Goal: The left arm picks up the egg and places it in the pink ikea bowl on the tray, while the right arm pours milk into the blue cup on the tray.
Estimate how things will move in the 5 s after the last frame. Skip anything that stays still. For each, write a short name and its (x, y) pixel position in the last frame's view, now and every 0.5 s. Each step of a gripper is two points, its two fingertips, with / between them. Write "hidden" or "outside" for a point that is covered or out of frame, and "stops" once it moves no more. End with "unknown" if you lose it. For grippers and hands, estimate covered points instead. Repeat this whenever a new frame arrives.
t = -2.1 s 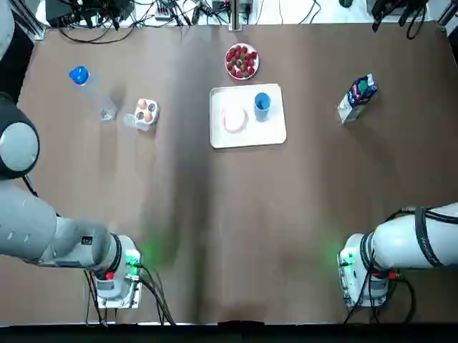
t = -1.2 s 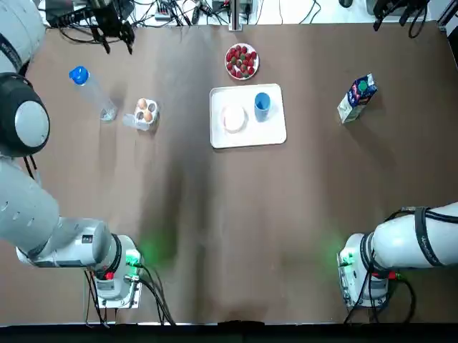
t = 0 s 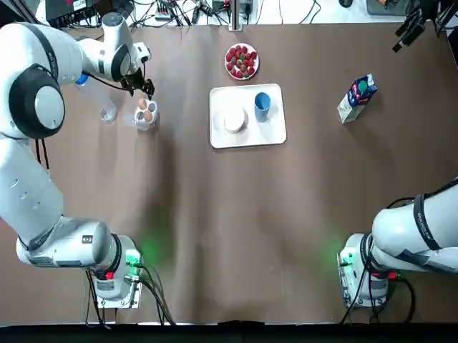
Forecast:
brown egg: (142, 104) (142, 104) (142, 104) (142, 104) (142, 104) (142, 104) (142, 105) (142, 105) (142, 103) (139, 93) (156, 89)
left gripper: (132, 96)/(150, 99) (135, 98)/(151, 101) (135, 100)/(150, 103) (135, 103)/(148, 106) (136, 104)/(147, 106) (137, 104)/(147, 106) (137, 105)/(147, 107) (137, 105)/(147, 107) (137, 103)/(146, 105) (134, 94)/(144, 96) (151, 91)/(161, 91)
right gripper: (397, 35)/(395, 51) (390, 56)/(395, 74) (383, 67)/(390, 86) (375, 74)/(383, 96) (370, 81)/(377, 106) (367, 84)/(373, 109) (364, 85)/(369, 110) (362, 85)/(367, 109) (361, 86)/(366, 108) stops

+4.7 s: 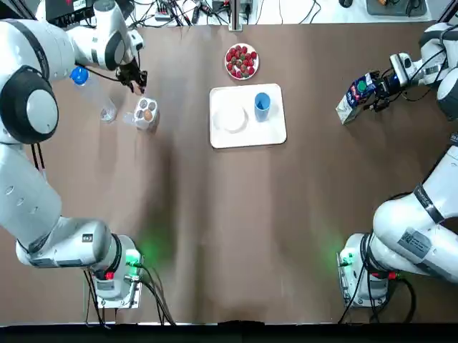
brown egg: (137, 89) (165, 89) (192, 89) (212, 100) (231, 113) (232, 114) (230, 120) stops
blue and white milk carton: (355, 99) (355, 99) (355, 99) (354, 98) (354, 98) (355, 91) (356, 69) (345, 58) (331, 58) (315, 63) (300, 67)
left gripper: (132, 91)/(142, 92) (160, 91)/(170, 90) (187, 91)/(197, 88) (207, 102)/(217, 99) (226, 115)/(236, 112) (227, 116)/(237, 114) (224, 115)/(239, 109) (190, 76)/(210, 73) (156, 53)/(178, 52) (125, 41)/(148, 41) (94, 29)/(119, 31)
right gripper: (359, 86)/(364, 108) (359, 87)/(363, 108) (358, 88)/(362, 108) (357, 88)/(361, 107) (356, 89)/(359, 106) (358, 79)/(363, 97) (357, 57)/(362, 75) (345, 46)/(350, 62) (331, 46)/(335, 61) (317, 51)/(318, 65) (303, 56)/(301, 69)

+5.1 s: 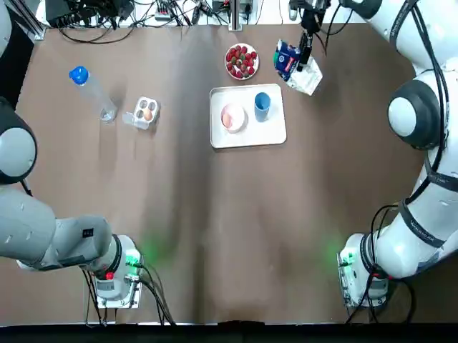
blue and white milk carton: (298, 68) (296, 70) (295, 72) (295, 72) (303, 66) (320, 56) (334, 58) (349, 61) (358, 66) (361, 77) (363, 84)
right gripper: (301, 57)/(299, 70) (300, 59)/(298, 72) (299, 60)/(297, 73) (299, 61)/(297, 74) (306, 55)/(305, 68) (320, 44)/(322, 59) (335, 47)/(338, 62) (350, 49)/(354, 66) (360, 55)/(364, 72) (363, 66)/(367, 83) (365, 74)/(368, 92)

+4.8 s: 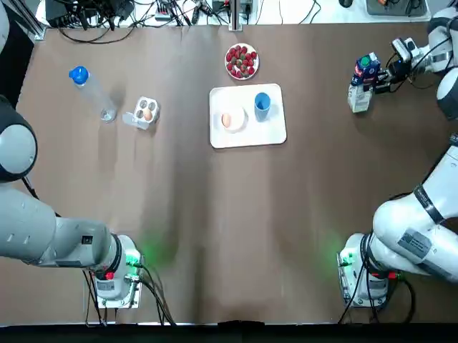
blue and white milk carton: (363, 83) (363, 87) (363, 91) (365, 95) stops
right gripper: (364, 72)/(368, 89) (365, 78)/(369, 95) (367, 83)/(370, 101) (368, 85)/(370, 105) (370, 84)/(372, 106) (374, 85)/(377, 107) (383, 85)/(387, 105) (390, 79)/(396, 93) (394, 61)/(399, 71) (393, 46)/(399, 51) (382, 37)/(394, 36)

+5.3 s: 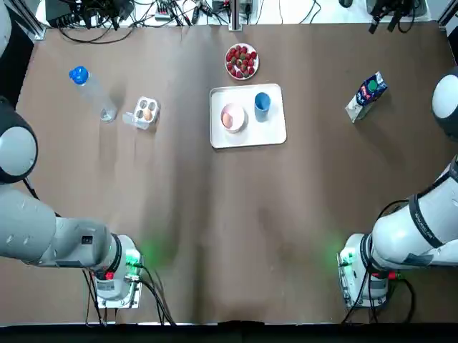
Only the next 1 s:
right gripper: (371, 33)/(390, 31) (359, 21)/(382, 19) (365, 25)/(390, 24)

